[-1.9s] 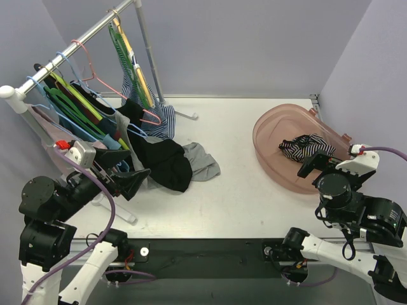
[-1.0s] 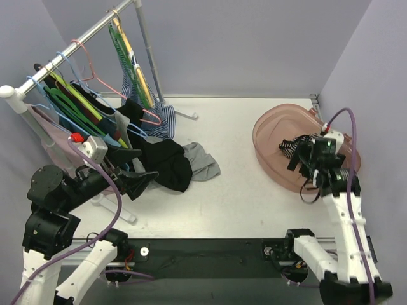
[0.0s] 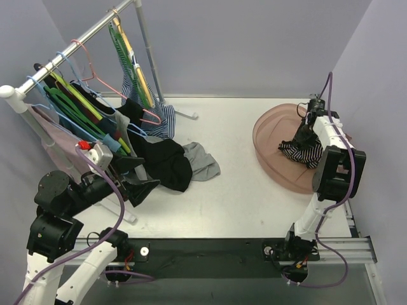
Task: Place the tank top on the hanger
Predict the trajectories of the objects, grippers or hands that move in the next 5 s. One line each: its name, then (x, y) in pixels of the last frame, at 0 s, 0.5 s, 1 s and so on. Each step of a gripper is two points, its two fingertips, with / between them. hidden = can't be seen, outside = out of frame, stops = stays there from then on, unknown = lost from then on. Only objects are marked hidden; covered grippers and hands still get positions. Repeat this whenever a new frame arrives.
black-and-white striped tank top: (305, 151) (299, 143) (265, 122) (232, 153) (216, 176) (218, 185) (220, 190) (223, 195) (223, 196) (227, 196) (228, 196)
robot's left gripper: (145, 160)/(160, 181) (144, 161)/(159, 181) (147, 155)/(161, 174) (148, 155)/(162, 175) (149, 156)/(162, 176) (146, 157)/(158, 179) (165, 158)/(173, 175) (181, 182)/(191, 196) (178, 186)/(194, 194) (187, 179)/(204, 182) (201, 170)/(215, 172)
robot's right gripper: (297, 145)/(300, 146) (298, 126)/(298, 126) (296, 69)/(296, 69) (236, 103)/(236, 103) (196, 149)/(196, 149) (236, 160)/(236, 160) (257, 186)/(270, 182) (210, 187)/(223, 184) (221, 179)/(229, 178) (239, 182)/(239, 182) (240, 185)/(240, 185)

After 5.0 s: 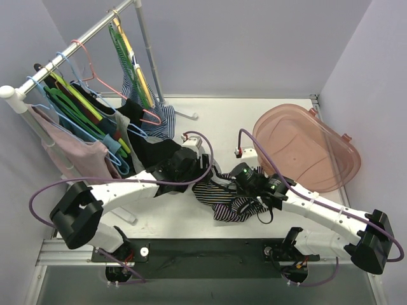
black-and-white striped tank top: (228, 196) (229, 193) (214, 167) (225, 171) (224, 191) (220, 197) stops
robot's left gripper: (200, 171)/(214, 173) (209, 173)/(209, 173) (189, 129)/(189, 129) (192, 123)/(192, 123) (197, 174)/(202, 177) (187, 130)/(203, 143) (150, 90)/(170, 88) (132, 78)/(142, 73) (134, 79)/(141, 76) (132, 81)/(140, 77) (130, 82)/(136, 79)
robot's right gripper: (240, 184)/(240, 184) (240, 185)/(240, 185) (251, 158)/(251, 158) (278, 130)/(278, 130) (259, 183)/(259, 183) (239, 181)/(255, 179) (230, 181)/(245, 178) (230, 182)/(244, 179) (232, 182)/(246, 179) (233, 181)/(248, 178) (236, 182)/(250, 179)

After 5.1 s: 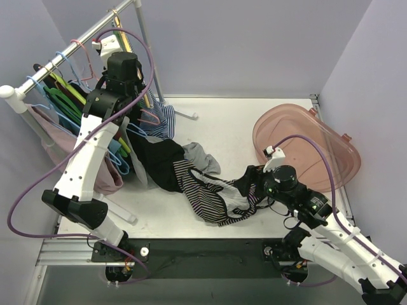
green plastic hanger: (129, 66) (128, 66) (125, 62) (122, 60) (113, 68) (103, 79) (104, 104) (179, 127) (231, 186) (233, 200) (243, 210)
robot's left gripper: (127, 82)/(134, 79) (124, 82)/(129, 80) (124, 76)/(126, 76) (126, 71)/(127, 71) (114, 83)/(116, 82) (102, 103)/(104, 102) (91, 145)/(92, 144) (159, 154)/(159, 155) (202, 193)/(202, 195) (200, 202)/(200, 203) (201, 192)/(203, 200)
robot's right gripper: (236, 182)/(250, 179) (239, 181)/(253, 179) (241, 182)/(256, 180) (243, 183)/(257, 180) (243, 183)/(258, 181) (243, 183)/(258, 181) (243, 182)/(257, 178) (247, 177)/(260, 163) (249, 192)/(257, 169) (245, 200)/(251, 181) (245, 204)/(245, 203)

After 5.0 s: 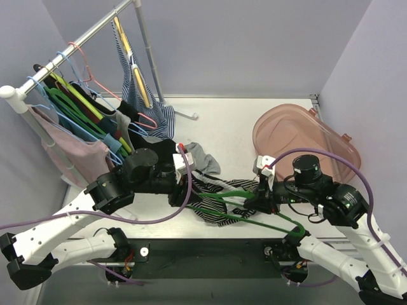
green plastic hanger: (243, 210) (260, 201) (264, 198) (263, 198) (255, 200) (247, 198) (241, 187) (232, 188) (226, 196) (221, 203) (216, 199)
robot's left gripper: (201, 192)/(203, 200) (189, 174)/(203, 186) (186, 165)/(199, 168) (189, 170)/(194, 171) (190, 166)/(190, 166) (196, 169)/(196, 169) (205, 162)/(205, 162) (188, 155)/(204, 172) (194, 181)/(195, 207) (202, 193)/(202, 206) (197, 204)/(197, 205)
robot's right gripper: (245, 204)/(245, 203) (263, 197)/(263, 197) (266, 193)/(266, 192) (263, 193)/(263, 192) (254, 195)/(255, 195) (243, 192)/(244, 191) (234, 177)/(235, 177) (230, 180)/(231, 180) (228, 193)/(229, 193) (226, 201)/(226, 201) (230, 188)/(239, 171)

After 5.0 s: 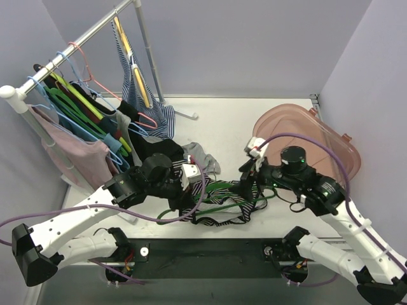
black-and-white striped tank top: (216, 198) (215, 198) (214, 197) (214, 197) (217, 197) (221, 196) (222, 196) (222, 196) (224, 199) (226, 203) (227, 204)
green plastic hanger: (216, 199) (208, 187) (207, 185) (207, 185) (211, 188) (210, 184) (210, 188) (216, 190) (223, 193) (227, 202) (227, 203)
robot's left gripper: (197, 204)/(197, 205) (192, 197)/(193, 198) (192, 196)/(193, 196) (189, 194)/(190, 195) (189, 200)/(190, 201) (187, 190)/(187, 191) (189, 192)/(189, 193) (193, 189)/(193, 191) (202, 195)/(202, 197) (200, 205)/(200, 207) (202, 203)/(201, 205)
robot's right gripper: (230, 188)/(239, 171) (238, 190)/(249, 188) (232, 207)/(248, 207) (254, 199)/(261, 200) (277, 182)/(277, 182) (283, 164)/(283, 164) (272, 159)/(272, 159) (243, 162)/(250, 159) (238, 165)/(250, 148) (229, 198)/(226, 167) (213, 186)/(213, 186)

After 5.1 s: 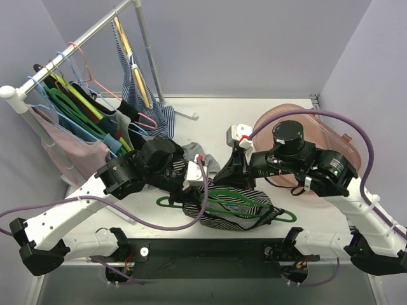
black-and-white striped tank top: (228, 205) (227, 200) (223, 180) (211, 132) (193, 112) (184, 115) (178, 114) (172, 108) (160, 94) stops
green plastic hanger: (227, 204) (221, 190) (210, 159) (195, 97) (181, 69) (167, 76) (157, 76) (152, 65) (141, 49) (133, 49) (135, 56)
robot's left gripper: (202, 200)/(202, 202) (199, 198)/(199, 200) (191, 173)/(192, 174) (183, 110)/(185, 110) (179, 79)/(181, 79) (167, 87)/(169, 86) (153, 87)/(155, 86) (154, 75)/(156, 74) (142, 61)/(144, 60) (136, 58)/(138, 57) (139, 59)/(141, 58)
robot's right gripper: (215, 182)/(215, 182) (221, 174)/(236, 150) (262, 158)/(286, 143) (261, 157)/(287, 148) (264, 158)/(290, 151) (267, 157)/(293, 150) stops

